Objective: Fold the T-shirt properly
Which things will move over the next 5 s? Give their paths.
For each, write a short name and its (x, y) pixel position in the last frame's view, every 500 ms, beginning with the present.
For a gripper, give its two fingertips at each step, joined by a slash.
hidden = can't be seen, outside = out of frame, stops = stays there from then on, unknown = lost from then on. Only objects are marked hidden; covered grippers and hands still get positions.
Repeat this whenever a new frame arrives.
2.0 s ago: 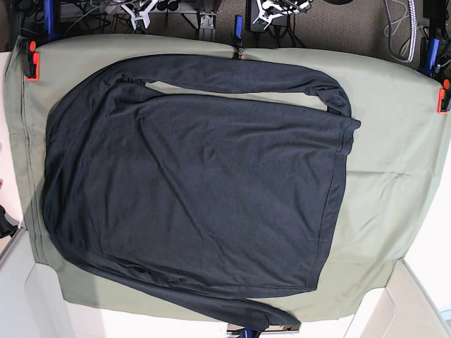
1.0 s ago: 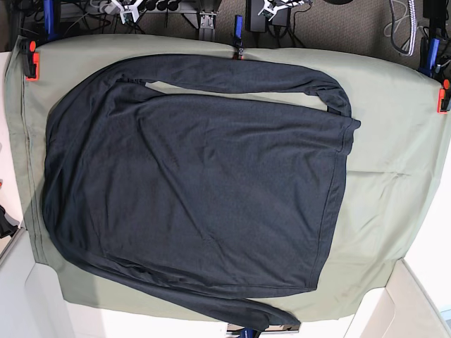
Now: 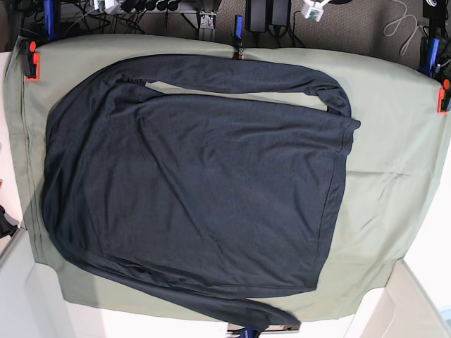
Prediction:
dark long-sleeved T-shirt: (197, 183) (197, 183) (197, 183) (197, 183) (197, 183) (197, 183) (197, 183) (198, 185) (198, 194) (197, 199) (197, 199)
robot's left gripper: outside (333, 32)/(329, 31) (353, 43)/(334, 37) (362, 60)/(343, 51) (375, 90)/(350, 73) (364, 113)/(341, 98) (339, 102)/(322, 89) (347, 93)/(346, 92) (363, 125)/(362, 124) (354, 142)/(333, 130) (368, 131)/(347, 118)
robot's right gripper: outside (111, 10)/(110, 10) (103, 50)/(79, 54) (72, 94)/(50, 91) (74, 102)/(52, 98) (74, 101)/(52, 97) (74, 102)/(52, 98) (67, 96)/(67, 96) (52, 125)/(52, 125) (65, 153)/(55, 150) (51, 136)/(33, 129)

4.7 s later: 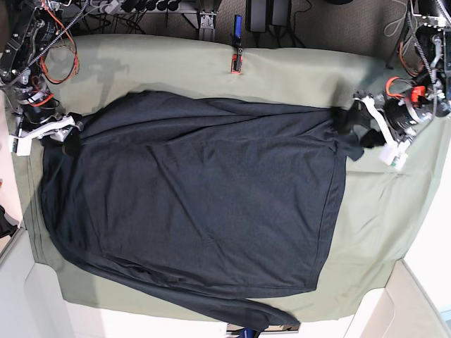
dark long-sleeved T-shirt: (197, 199) (197, 199) (197, 199) (197, 199) (204, 194) (199, 212) (196, 222) (196, 222) (196, 222) (197, 222) (202, 217)
robot's left gripper: (357, 141)/(336, 128) (366, 130)/(344, 119) (362, 132)/(341, 125) (335, 125)/(333, 124) (373, 126)/(371, 124) (368, 162)/(366, 161) (350, 191)/(339, 185) (370, 184)/(355, 178) (356, 167)/(341, 164) (336, 181)/(321, 180) (355, 176)/(353, 176)
robot's right gripper: (68, 154)/(49, 148) (58, 131)/(40, 123) (78, 142)/(61, 134) (72, 136)/(71, 136) (53, 126)/(52, 125) (57, 161)/(56, 160) (70, 188)/(67, 187) (59, 176)/(41, 167) (68, 165)/(52, 155) (82, 184)/(67, 172) (82, 174)/(81, 173)

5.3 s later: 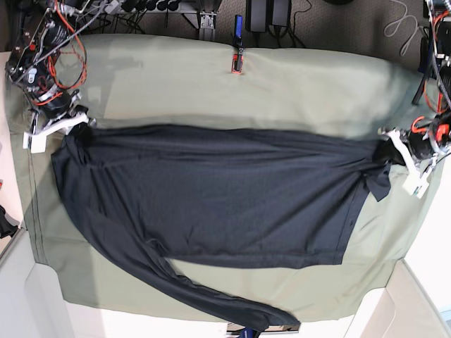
dark long-sleeved T-shirt: (210, 204) (215, 164) (211, 159) (211, 155) (211, 155) (211, 155) (212, 153) (213, 150) (213, 147) (210, 133) (209, 130)
robot's left gripper: (377, 157)/(375, 156) (391, 104)/(388, 103) (391, 108)/(376, 99) (411, 130)/(395, 123) (389, 183)/(373, 174) (384, 213)/(369, 211) (356, 204)/(342, 203) (363, 204)/(361, 203) (370, 195)/(369, 194) (377, 159)/(375, 158) (376, 152)/(363, 145)
robot's right gripper: (78, 142)/(77, 142) (74, 97)/(72, 96) (70, 97)/(61, 95) (51, 108)/(37, 104) (46, 197)/(32, 192) (86, 193)/(72, 190) (90, 195)/(77, 191) (90, 191)/(89, 190) (81, 183)/(80, 183) (60, 148)/(60, 148) (68, 148)/(51, 147)

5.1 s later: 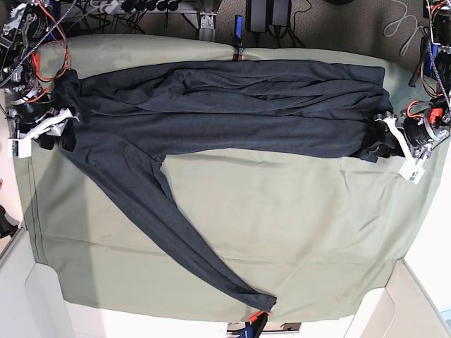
dark long-sleeved T-shirt: (209, 130) (209, 130) (209, 130) (209, 130) (212, 127) (215, 123) stops
robot's left gripper: (376, 152)/(364, 146) (372, 153)/(360, 148) (372, 153)/(360, 148) (372, 154)/(360, 148) (387, 163)/(375, 159) (381, 172)/(369, 167) (337, 186)/(320, 171) (270, 212)/(252, 202) (234, 205)/(216, 196) (248, 215)/(229, 206) (229, 203)/(210, 192)
robot's right gripper: (67, 152)/(50, 150) (116, 213)/(96, 214) (171, 207)/(152, 213) (156, 210)/(155, 211) (198, 188)/(197, 189) (201, 132)/(191, 139) (95, 178)/(73, 178) (80, 186)/(73, 186) (72, 160)/(72, 160) (73, 153)/(73, 153) (74, 153)/(74, 153)

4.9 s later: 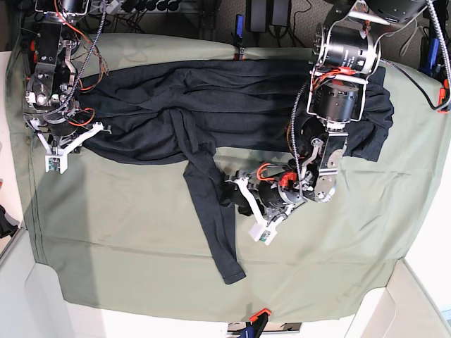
dark long-sleeved T-shirt: (217, 121) (219, 120) (221, 117) (223, 114) (224, 113) (225, 113) (225, 112) (224, 110) stops
robot's left gripper: (238, 207)/(219, 198) (228, 206)/(227, 205) (275, 141)/(274, 140) (290, 145)/(270, 120) (295, 195)/(273, 188) (260, 182)/(250, 177) (305, 186)/(303, 185) (375, 137)/(354, 127) (409, 129)/(391, 128) (385, 118)/(375, 123) (351, 116)/(343, 117)
robot's right gripper: (74, 153)/(74, 153) (74, 153)/(74, 153) (76, 153)/(76, 153) (76, 153)/(76, 153) (76, 149)/(76, 149) (78, 150)/(77, 150) (77, 150)/(77, 150) (79, 150)/(79, 150) (81, 150)/(81, 150) stops

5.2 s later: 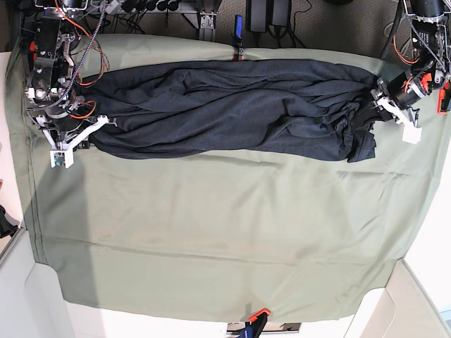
dark long-sleeved T-shirt: (221, 109) (232, 116) (223, 116) (200, 115) (195, 116) (195, 116) (195, 116) (196, 116) (189, 118) stops
robot's left gripper: (347, 115)/(345, 115) (391, 141)/(388, 141) (370, 159)/(367, 157) (255, 135)/(252, 132) (240, 124)/(222, 105) (214, 110)/(199, 91) (202, 114)/(188, 91) (259, 150)/(242, 132) (295, 157)/(277, 141) (313, 157)/(295, 142) (321, 149)/(303, 133)
robot's right gripper: (83, 148)/(83, 148) (83, 149)/(83, 149) (84, 148)/(84, 148) (84, 148)/(84, 148) (97, 154)/(79, 152) (61, 157)/(44, 153) (73, 117)/(56, 112) (94, 118)/(77, 114) (87, 128)/(85, 127) (51, 147)/(50, 146) (189, 154)/(188, 155)

